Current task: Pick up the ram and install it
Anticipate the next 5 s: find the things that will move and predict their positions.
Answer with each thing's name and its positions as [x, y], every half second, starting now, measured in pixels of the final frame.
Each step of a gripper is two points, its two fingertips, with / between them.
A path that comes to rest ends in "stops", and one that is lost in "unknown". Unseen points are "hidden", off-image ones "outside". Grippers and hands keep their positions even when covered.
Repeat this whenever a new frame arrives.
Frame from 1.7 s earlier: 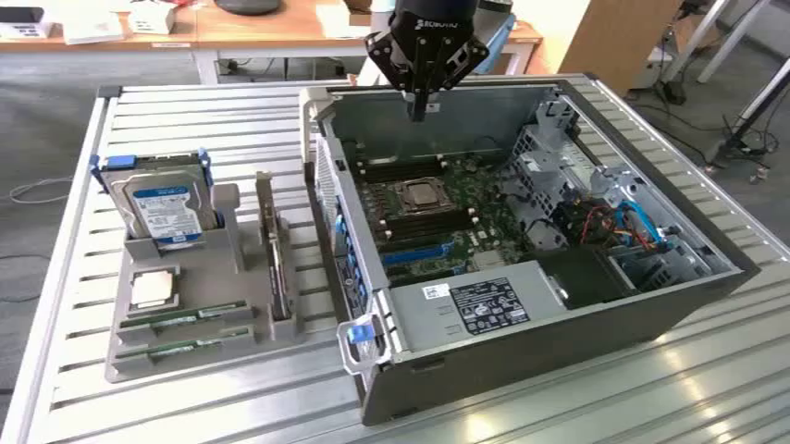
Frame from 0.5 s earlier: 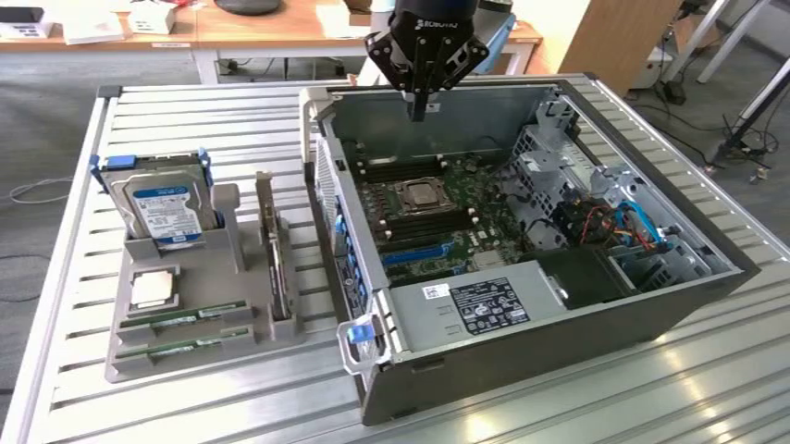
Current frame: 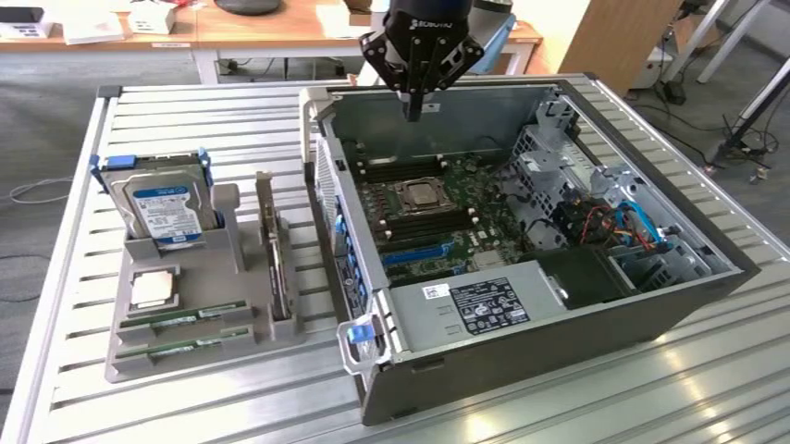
gripper: [411, 116]/[410, 116] [407, 117]/[406, 117] [404, 117]/[403, 117] [399, 117]/[399, 117] [394, 117]/[393, 117] [387, 118]/[387, 118] [380, 118]/[379, 118] [372, 119]/[372, 119] [364, 120]/[364, 120] [355, 120]/[355, 120] [348, 121]/[348, 121]

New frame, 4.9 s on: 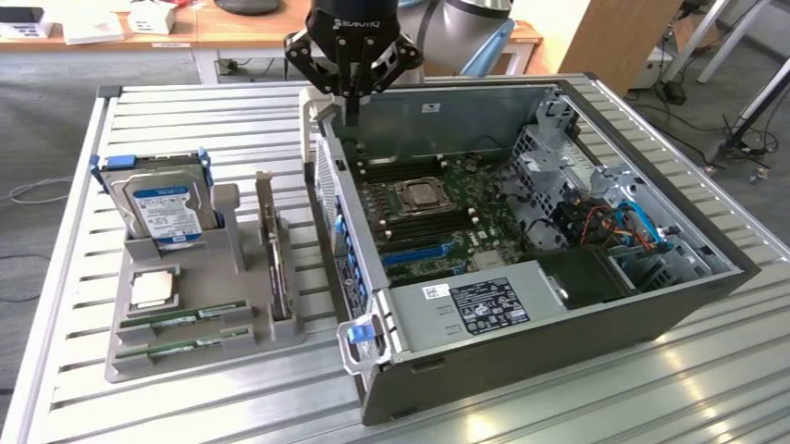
gripper: [350, 121]/[349, 121] [340, 121]/[340, 121] [330, 122]/[330, 122] [319, 123]/[319, 123] [309, 124]/[309, 124] [297, 124]/[297, 124] [285, 125]/[284, 125] [273, 126]/[272, 126] [261, 127]/[260, 127] [248, 128]/[248, 128] [236, 129]/[235, 129]

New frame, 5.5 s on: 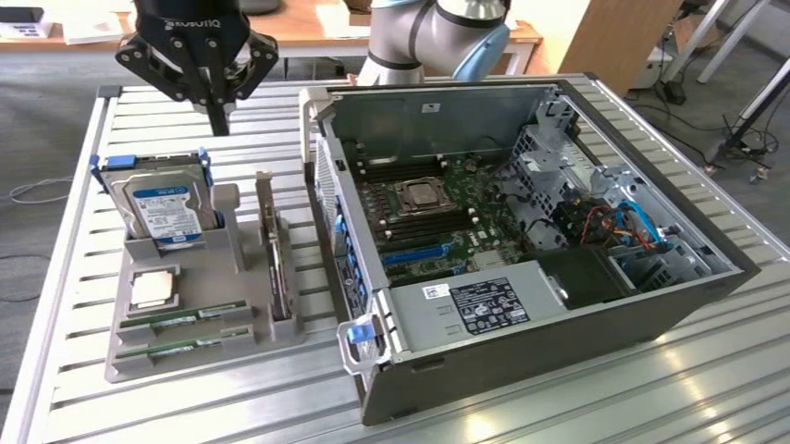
gripper: [225, 130]/[224, 130] [215, 131]/[214, 131] [205, 132]/[204, 132] [195, 132]/[195, 132] [187, 133]/[186, 133] [185, 133]/[184, 133] [185, 133]/[184, 133] [184, 135]/[183, 135] [182, 138]/[182, 138] [181, 142]/[180, 142] [180, 145]/[179, 145]

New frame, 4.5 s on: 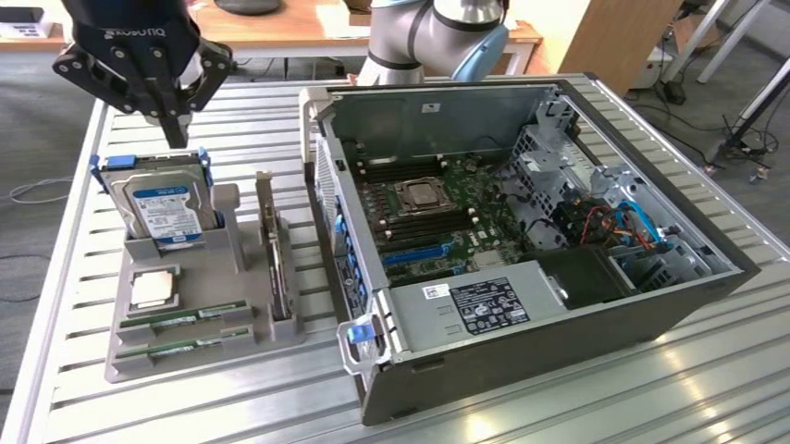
gripper: [181, 142]/[180, 142] [180, 145]/[179, 145] [178, 149]/[178, 149] [177, 153]/[176, 153] [176, 157]/[175, 157] [174, 161]/[174, 161] [173, 164]/[172, 165] [172, 168]/[171, 168] [171, 171]/[170, 171] stops

